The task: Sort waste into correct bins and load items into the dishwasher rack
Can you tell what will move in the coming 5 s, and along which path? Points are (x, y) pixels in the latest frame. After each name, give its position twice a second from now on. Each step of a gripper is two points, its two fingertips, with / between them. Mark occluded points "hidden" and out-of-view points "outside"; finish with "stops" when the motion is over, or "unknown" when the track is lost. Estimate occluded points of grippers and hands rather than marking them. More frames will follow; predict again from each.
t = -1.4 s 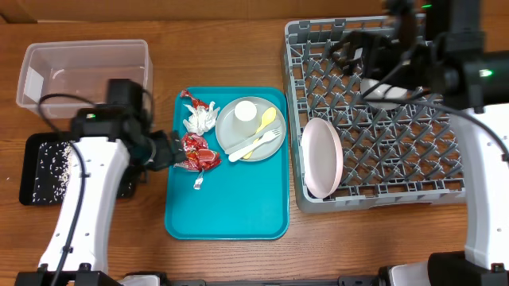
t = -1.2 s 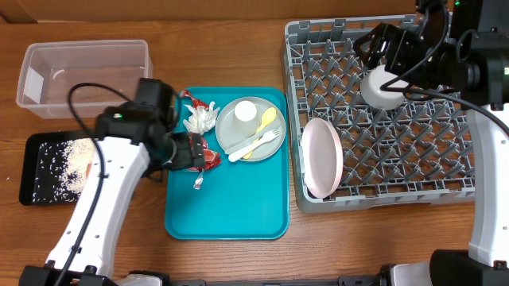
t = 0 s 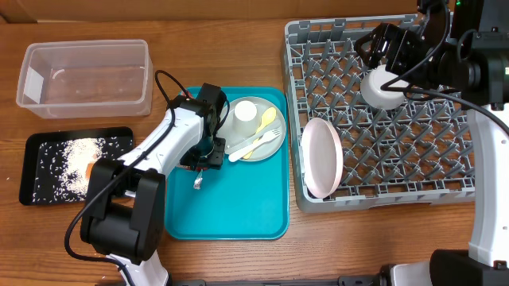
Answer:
large red wrapper: (198, 156) (163, 120) (128, 85) (97, 54) (121, 86) stops
crumpled white napkin: hidden hidden hidden (201, 119) (201, 119) (201, 119) (201, 119) (199, 118) (196, 106) hidden (86, 77)
robot's left gripper: (196, 164)/(213, 166) (198, 176)/(198, 176) (165, 93)/(165, 93) (113, 57)/(113, 57) (84, 73)/(122, 59) (150, 68)/(185, 61) (187, 101)/(221, 104) (192, 120)/(217, 126) (200, 112)/(201, 112) (150, 43)/(151, 43) (51, 61)/(90, 46)

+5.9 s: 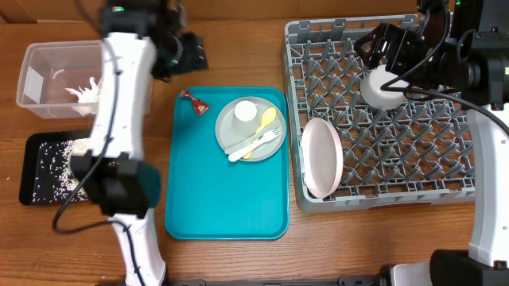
small red wrapper scrap: (195, 102) (195, 102) (195, 102) (195, 102) (195, 102) (195, 104) (194, 99) (170, 68) (106, 65) (72, 79) (71, 90)
robot's left gripper: (179, 74)/(208, 67) (188, 102)/(217, 87) (190, 105)/(214, 88) (186, 106)/(208, 90) (186, 115)/(208, 100) (195, 110)/(198, 108) (195, 110)/(195, 110) (183, 57)/(183, 57) (83, 58)/(84, 58) (37, 78)/(67, 52) (62, 69)/(93, 40)

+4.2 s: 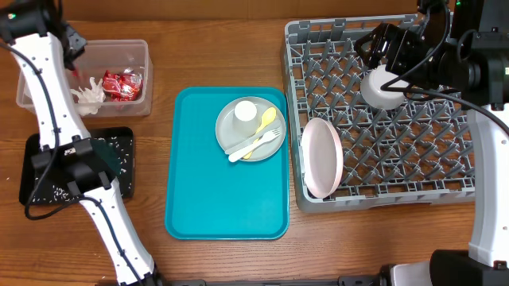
small red wrapper scrap: (73, 72) (72, 83) (70, 94) (69, 101) stops
robot's left gripper: (58, 66)/(73, 53) (45, 83)/(74, 57) (70, 56)/(106, 27) (81, 91)/(127, 66) (61, 169)/(97, 134) (49, 179)/(74, 140) stops
robot's right gripper: (355, 47)/(391, 62) (355, 47)/(391, 62) (355, 47)/(391, 62) (355, 47)/(391, 62) (355, 46)/(391, 62) (355, 47)/(391, 62) (349, 42)/(380, 62) (273, 69)/(312, 73) (237, 93)/(277, 94) (232, 113)/(268, 110) (230, 117)/(266, 114)

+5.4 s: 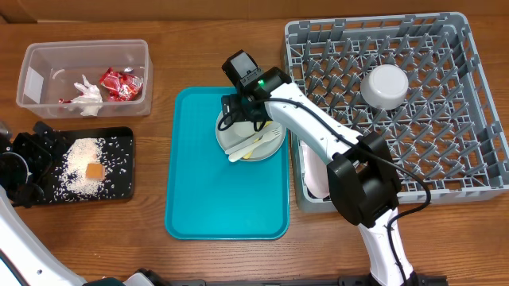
white cup: (246, 116) (246, 118) (245, 115) (255, 105) (307, 68) (404, 65) (451, 77) (451, 88) (445, 94) (440, 99) (440, 99)
robot's right gripper: (231, 115)/(262, 113) (235, 117)/(261, 115) (237, 117)/(260, 115) (237, 101)/(261, 100) (294, 54)/(320, 58) (417, 44)/(443, 56) (464, 62)/(487, 79) (451, 73)/(473, 88) (443, 78)/(467, 93) (439, 74)/(476, 96) (406, 26)/(447, 50)

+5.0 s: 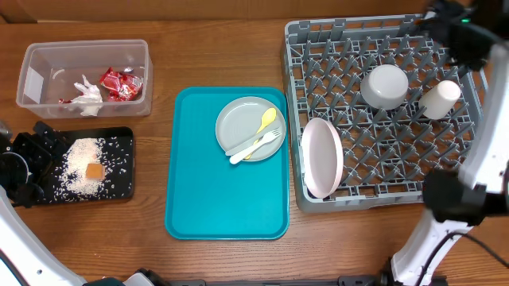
robot's right gripper: (406, 26)/(447, 50) (294, 60)/(339, 76) (218, 100)/(260, 117) (233, 119)/(264, 142) (234, 125)/(263, 147) (238, 133)/(262, 150) (241, 138)/(261, 153) (245, 141)/(258, 150) (248, 142)/(255, 148) (249, 143)/(255, 147) (244, 136)/(253, 140)

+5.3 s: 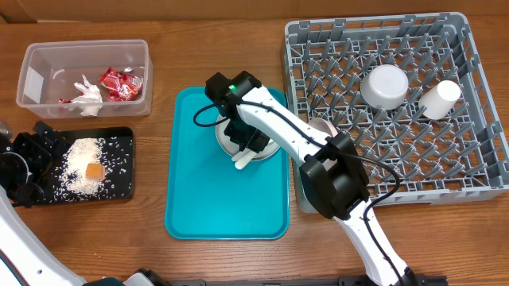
grey plastic knife: (255, 141) (255, 141) hidden hidden hidden hidden hidden hidden hidden (227, 145) (227, 145)
robot's right gripper: (250, 144)/(260, 148) (250, 143)/(257, 147) (250, 141)/(253, 142) (252, 141)/(252, 141) (251, 134)/(251, 134) (252, 121)/(252, 121) (253, 121)/(253, 121) (254, 126)/(254, 126) (255, 127)/(255, 127) (259, 99)/(260, 99) (238, 96)/(271, 106)

